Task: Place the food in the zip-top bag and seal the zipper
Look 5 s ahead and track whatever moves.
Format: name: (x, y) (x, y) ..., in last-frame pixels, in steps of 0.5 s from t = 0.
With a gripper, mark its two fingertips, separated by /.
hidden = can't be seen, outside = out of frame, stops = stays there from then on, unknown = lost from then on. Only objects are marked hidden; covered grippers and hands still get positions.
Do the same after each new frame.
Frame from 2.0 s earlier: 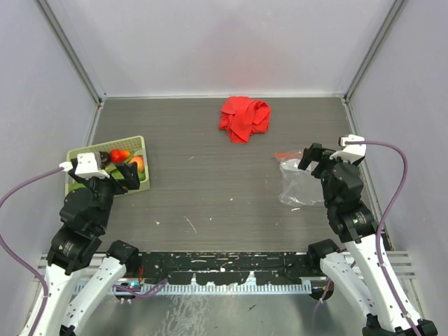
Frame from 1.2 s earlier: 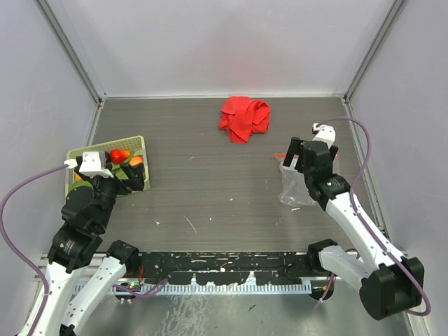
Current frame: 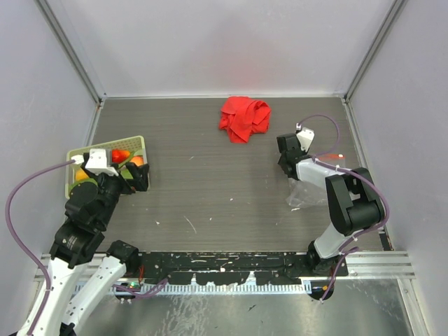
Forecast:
clear zip-top bag with orange zipper: (314, 180) (313, 179) (297, 179) (297, 180) (297, 181) (295, 180) (286, 171) (260, 164) (236, 168) (225, 168) (223, 169)
robot's left gripper: (119, 163)/(148, 163) (126, 163)/(154, 165) (129, 163)/(156, 165) (130, 163)/(157, 165) (129, 163)/(156, 165) (128, 163)/(155, 166) (130, 167)/(156, 166) (157, 176)/(178, 171) (182, 178)/(197, 170) (196, 178)/(207, 170) (205, 178)/(212, 174)
robot's right gripper: (287, 160)/(294, 163) (287, 162)/(287, 162) (267, 167)/(267, 167) (258, 170)/(272, 169) (256, 169)/(274, 168) (265, 172)/(271, 171) (257, 166)/(257, 166) (240, 168)/(241, 168) (224, 176)/(225, 175) (218, 177)/(219, 177) (215, 178)/(216, 177)

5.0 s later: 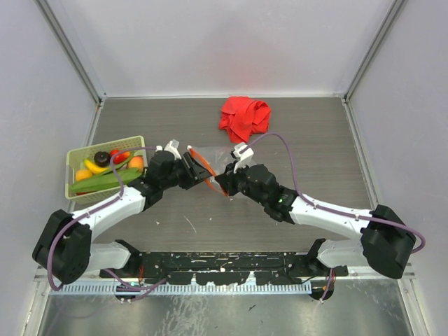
clear zip-top bag with orange zipper: (223, 169) (220, 169) (212, 165) (203, 160) (200, 162) (204, 160) (209, 142) (213, 152) (213, 152) (213, 153) (223, 158)
robot's left gripper: (205, 178)/(212, 173) (209, 177)/(209, 176) (204, 174)/(204, 174) (201, 175)/(202, 174) (201, 175)/(202, 175) (200, 174)/(200, 174) (194, 145)/(195, 145) (197, 159)/(197, 159) (202, 159)/(203, 159) (191, 159)/(192, 159) (193, 160)/(210, 160)
robot's right gripper: (215, 178)/(216, 177) (215, 181)/(218, 179) (204, 186)/(218, 176) (218, 179)/(234, 172) (220, 172)/(234, 167) (224, 166)/(232, 163) (238, 136)/(239, 136) (234, 156)/(241, 154) (216, 149)/(229, 144) (238, 140)/(239, 140) (231, 144)/(232, 144)

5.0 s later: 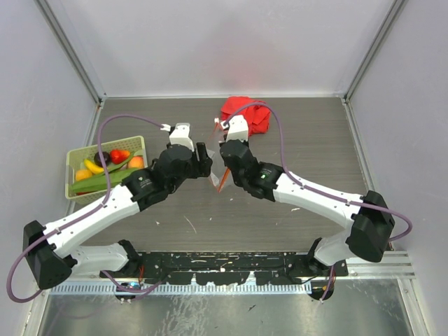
clear zip-top bag with orange zipper: (224, 158) (221, 162) (216, 160) (213, 160) (211, 161) (204, 164) (208, 164) (220, 158) (235, 158) stops
robot's left gripper: (194, 159)/(211, 160) (195, 149)/(216, 149) (185, 145)/(195, 143) (190, 155)/(191, 155) (191, 158)/(191, 158) (187, 163)/(188, 163) (188, 164)/(188, 164) (200, 164)/(203, 162) (193, 170)/(208, 160) (159, 168)/(176, 152) (116, 184)/(131, 162)
robot's right gripper: (231, 145)/(231, 145) (226, 147)/(227, 147) (232, 147)/(232, 147) (232, 148)/(234, 148) (212, 153)/(226, 149) (208, 161)/(223, 155) (229, 157)/(229, 157) (246, 150)/(246, 150) (247, 154)/(247, 154) (245, 154)/(246, 154) (243, 157)/(244, 157)

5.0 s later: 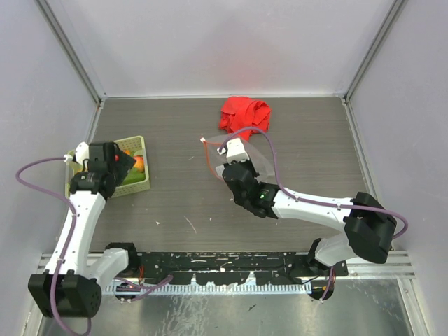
pale green basket: (108, 169) (108, 169) (108, 168) (111, 165) (130, 161) (150, 161) (146, 159) stops
green leafy vegetable: (105, 180) (105, 180) (106, 179) (111, 176) (125, 172) (139, 173) (133, 170) (136, 168) stops
red tomato: (118, 156) (118, 156) (118, 155) (122, 153) (144, 153) (167, 158) stops
peach: (136, 164) (136, 164) (136, 163) (137, 162) (154, 162) (172, 168) stops
dark plum: hidden hidden hidden hidden (137, 148) (158, 149) stops
yellow banana: hidden hidden hidden hidden (130, 155) (149, 153) (152, 150) stops
orange fruit: (83, 176) hidden hidden hidden (114, 149) (136, 144) (141, 139) stops
red apple: hidden hidden hidden hidden (109, 158) (128, 153) (131, 148) (131, 148) hidden hidden hidden
purple eggplant: hidden (111, 174) hidden (113, 171) (128, 166) (146, 166) stops
robot's left gripper: (114, 184)/(130, 162) (103, 191)/(114, 168) (105, 194)/(113, 173) (107, 188)/(111, 178) (111, 176)/(112, 175) (130, 178)/(132, 177) (117, 175)/(130, 170) (114, 170)/(133, 159) (120, 170)/(137, 161) (120, 168)/(137, 160) (119, 163)/(136, 154)

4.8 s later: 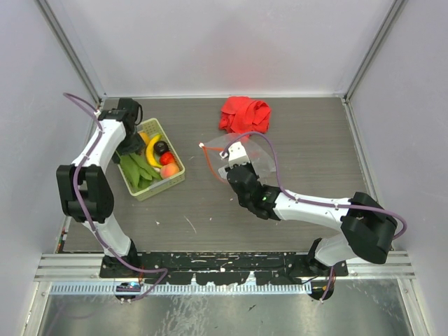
clear zip-top bag with orange zipper: (238, 158) (238, 158) (238, 158) (237, 158) (235, 159) (231, 160) (231, 163) (233, 166) (238, 163) (237, 161) (236, 165)
green leafy vegetable: (137, 166) (138, 168) (137, 170) (143, 172) (168, 182) (195, 199) (211, 204) (212, 196) (213, 192) (212, 189) (231, 197)
robot's left gripper: (118, 162)/(135, 153) (123, 168)/(139, 159) (127, 166)/(134, 163) (134, 162)/(140, 159) (170, 174)/(174, 172) (204, 200)/(207, 200) (216, 200)/(219, 199) (216, 186)/(220, 184) (213, 184)/(221, 180) (206, 182)/(217, 175) (194, 179)/(207, 170)
robot's right gripper: (242, 162)/(242, 162) (241, 162)/(242, 162) (242, 161)/(242, 161) (243, 160)/(243, 160) (243, 159)/(243, 159) (241, 159)/(241, 159) (238, 161)/(238, 161) (235, 166)/(235, 166) (230, 168)/(230, 168) (225, 162)/(225, 161) (226, 164)/(226, 164)

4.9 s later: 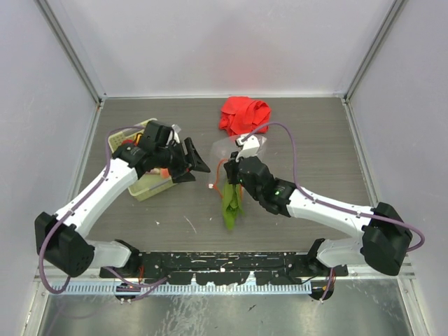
clear zip-top bag with orange zipper: (236, 165) (238, 167) (235, 169) (234, 170) (234, 170) (233, 170) (227, 170) (217, 170) (220, 172) (228, 171) (228, 170)
green leafy vegetable: (232, 197) (225, 196) (221, 197) (219, 197) (217, 197) (215, 197) (213, 193) (215, 185) (222, 184) (234, 182) (232, 179)
robot's left gripper: (196, 179)/(209, 170) (184, 196)/(197, 187) (190, 191)/(201, 184) (198, 188)/(207, 182) (199, 193)/(210, 188) (200, 189)/(208, 185) (204, 182)/(206, 181) (195, 165)/(196, 165) (193, 160)/(194, 160) (202, 162)/(202, 162) (211, 156)/(212, 156)
robot's right gripper: (226, 164)/(226, 164) (225, 164)/(225, 164) (222, 164)/(222, 164) (220, 164)/(220, 164) (220, 164)/(220, 164) (219, 164)/(219, 164) (218, 166)/(218, 166) (229, 160)/(229, 160) (234, 157)/(234, 157) (244, 157)/(244, 157) (238, 161)/(250, 156)

